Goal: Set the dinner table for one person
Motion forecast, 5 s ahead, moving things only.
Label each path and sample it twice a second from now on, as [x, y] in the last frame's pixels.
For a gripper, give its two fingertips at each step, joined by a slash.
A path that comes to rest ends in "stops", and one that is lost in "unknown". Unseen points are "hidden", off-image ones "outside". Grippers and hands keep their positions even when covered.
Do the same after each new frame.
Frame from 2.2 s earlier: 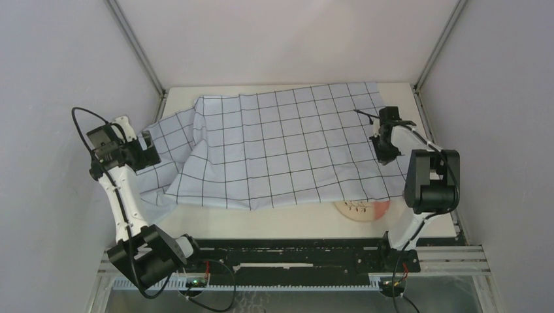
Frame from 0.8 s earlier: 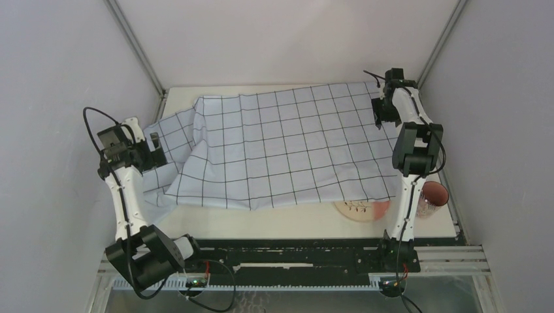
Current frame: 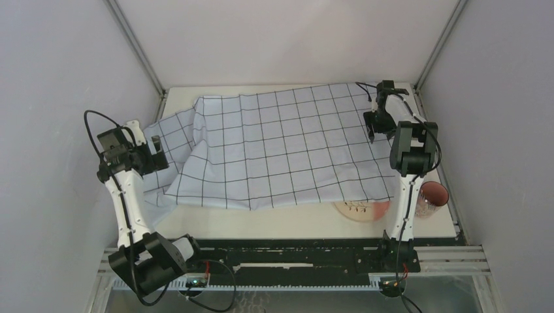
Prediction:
light blue checked tablecloth: [273, 149] [273, 149] [273, 149] [276, 149] [288, 150] stops
robot's right gripper: [373, 142]/[388, 139] [365, 146]/[379, 144] [368, 146]/[369, 146] [374, 146]/[374, 146] [404, 140]/[404, 140] [405, 137]/[406, 137] [369, 121]/[383, 119] [342, 142]/[354, 139] [346, 146]/[357, 143] [354, 145]/[354, 145] [373, 148]/[373, 148]

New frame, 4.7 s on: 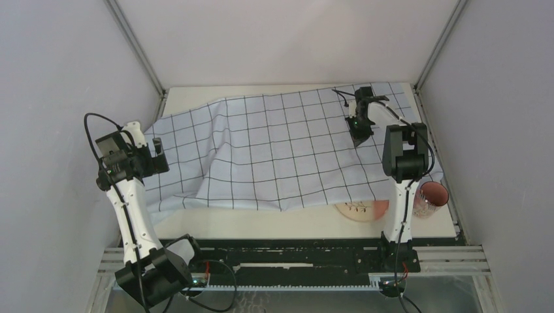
robot's left gripper: [138, 169]/[166, 163] [139, 170]/[166, 165] [145, 174]/[171, 167] [156, 182]/[175, 169] [152, 176]/[171, 164] [152, 175]/[170, 163] [140, 172]/[158, 163] [146, 173]/[162, 166] [157, 168]/[159, 167] [155, 162]/[155, 162] [161, 145]/[161, 145]
robot's right gripper: [357, 146]/[357, 146] [387, 151]/[387, 151] [390, 151]/[390, 151] [373, 127]/[377, 126] [367, 116]/[367, 116] [363, 111]/[363, 111] [357, 113]/[357, 113] [360, 109]/[360, 109] [362, 110]/[362, 110] [360, 116]/[360, 116] [361, 118]/[361, 118]

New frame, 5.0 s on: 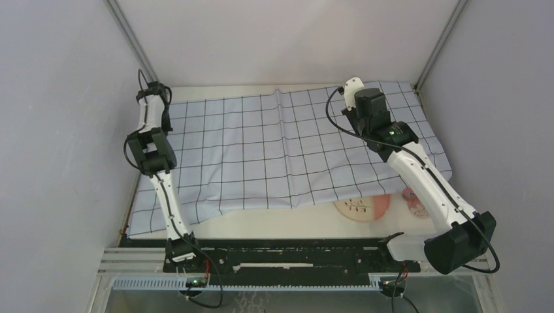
robot's left gripper: [161, 143]/[161, 143] [163, 139]/[169, 138] [178, 177]/[186, 173] [177, 172]/[183, 168] [178, 159]/[184, 157] [179, 148]/[191, 146] [178, 138]/[200, 137] [176, 126]/[199, 127] [181, 129]/[203, 130] [184, 130]/[207, 133] [187, 131]/[209, 134]
robot's right gripper: [361, 118]/[361, 118] [360, 122]/[360, 122] [362, 121]/[362, 121] [363, 122]/[363, 122] [366, 125]/[366, 125] [418, 144]/[420, 144] [416, 175]/[421, 175] [430, 173]/[440, 174] [424, 183]/[434, 184] [418, 189]/[428, 190] [416, 190]/[425, 190]

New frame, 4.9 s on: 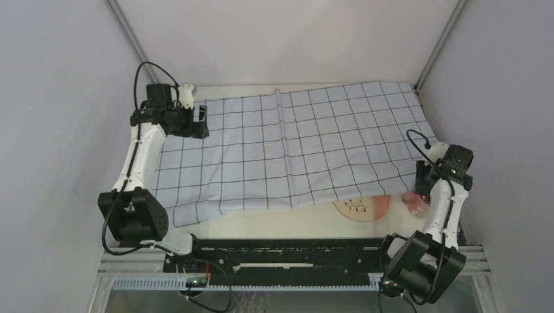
pink mug: [427, 201] [427, 200] [431, 197] [424, 194] [410, 166] [390, 151] [369, 143] [351, 135] [368, 138] stops
robot's left gripper: [187, 131]/[209, 134] [190, 131]/[211, 135] [191, 131]/[213, 135] [192, 136]/[213, 140] [191, 138]/[213, 142] [190, 143]/[212, 145] [185, 146]/[208, 148] [184, 151]/[208, 153] [183, 153]/[207, 155] [179, 162]/[202, 162] [176, 167]/[198, 165]
robot's right gripper: [416, 189]/[425, 190] [415, 191]/[423, 192] [418, 190]/[419, 190] [416, 190]/[416, 190] [405, 160]/[406, 160] [357, 143]/[358, 142] [337, 138]/[337, 138] [343, 133]/[343, 133] [362, 137]/[363, 137] [359, 138]/[360, 138] [357, 139]/[358, 139]

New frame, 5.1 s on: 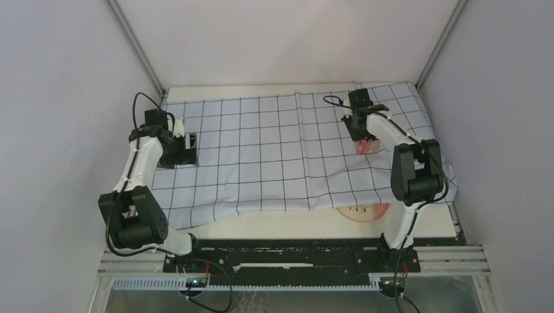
robot's left gripper: [176, 167]/[198, 165] [176, 167]/[199, 164] [179, 167]/[201, 164] [179, 167]/[201, 165] [185, 162]/[207, 162] [227, 121]/[247, 129] [242, 121]/[261, 129] [271, 118]/[288, 131] [309, 113]/[324, 127] [275, 124]/[292, 132] [206, 138]/[227, 138]
robot's right gripper: [358, 139]/[358, 139] [362, 139]/[363, 138] [363, 139]/[377, 136] [349, 127]/[364, 122] [353, 97]/[370, 92] [386, 127]/[406, 123] [415, 167]/[435, 168] [410, 183]/[428, 183] [415, 180]/[434, 182] [376, 131]/[393, 126] [367, 130]/[382, 125]

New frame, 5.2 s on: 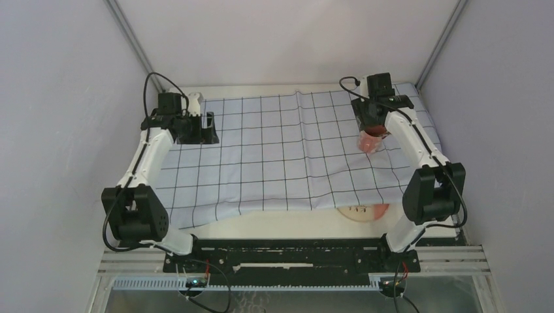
pink mug: [373, 136] [373, 136] [372, 138] [372, 132] [353, 112] [299, 130] [284, 138] [282, 139] [282, 138] stops
robot's left gripper: [197, 141]/[218, 141] [192, 145]/[212, 143] [193, 148]/[213, 147] [192, 153]/[213, 152] [192, 153]/[213, 153] [178, 158]/[199, 156] [178, 163]/[199, 162] [178, 164]/[200, 163] [180, 167]/[201, 166] [189, 163]/[210, 165] [223, 125]/[242, 130]
robot's right gripper: [363, 126]/[378, 121] [355, 136]/[367, 131] [362, 136]/[362, 136] [365, 135]/[365, 135] [349, 105]/[349, 105] [284, 132]/[284, 132] [274, 135]/[274, 135] [277, 138]/[277, 138] [272, 137]/[282, 126] [277, 104]/[291, 92] [352, 121]/[369, 114]

